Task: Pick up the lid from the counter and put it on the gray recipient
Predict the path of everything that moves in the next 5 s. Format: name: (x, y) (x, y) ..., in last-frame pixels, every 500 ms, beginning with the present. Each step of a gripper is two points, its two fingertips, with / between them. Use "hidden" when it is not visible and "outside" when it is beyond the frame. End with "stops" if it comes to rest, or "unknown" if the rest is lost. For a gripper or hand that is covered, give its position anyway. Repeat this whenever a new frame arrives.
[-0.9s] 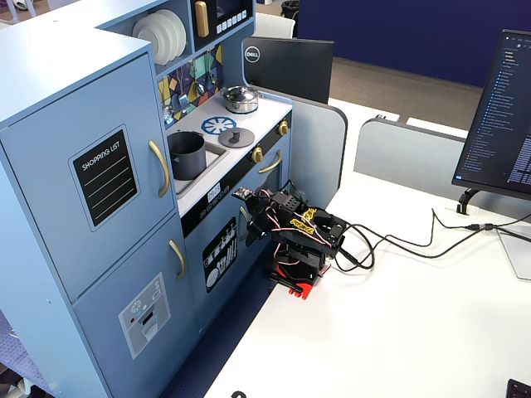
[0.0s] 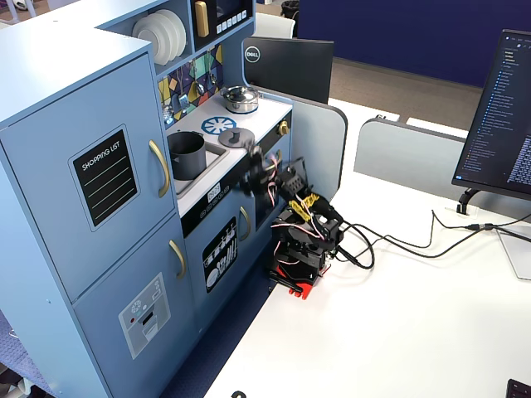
gray round lid: (236, 138) (236, 138) (236, 138) (236, 138) (236, 136) (235, 132) (223, 123) (198, 125) (186, 137) stops
black robot gripper: (233, 189)/(236, 187) (229, 140)/(241, 134) (227, 139)/(249, 132) (225, 136)/(245, 131) (227, 135)/(239, 130) (228, 132)/(235, 129) (217, 123)/(223, 119) (193, 125)/(198, 121) (179, 137)/(184, 132) (178, 141)/(183, 136) (178, 143)/(187, 134)

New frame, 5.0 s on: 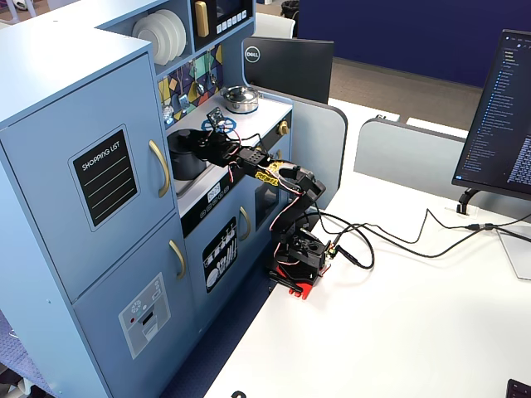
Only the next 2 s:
black robot gripper: (178, 143)/(187, 134) (174, 150)/(181, 133) (218, 176)/(224, 163) (243, 233)/(246, 228) (248, 245)/(250, 243)

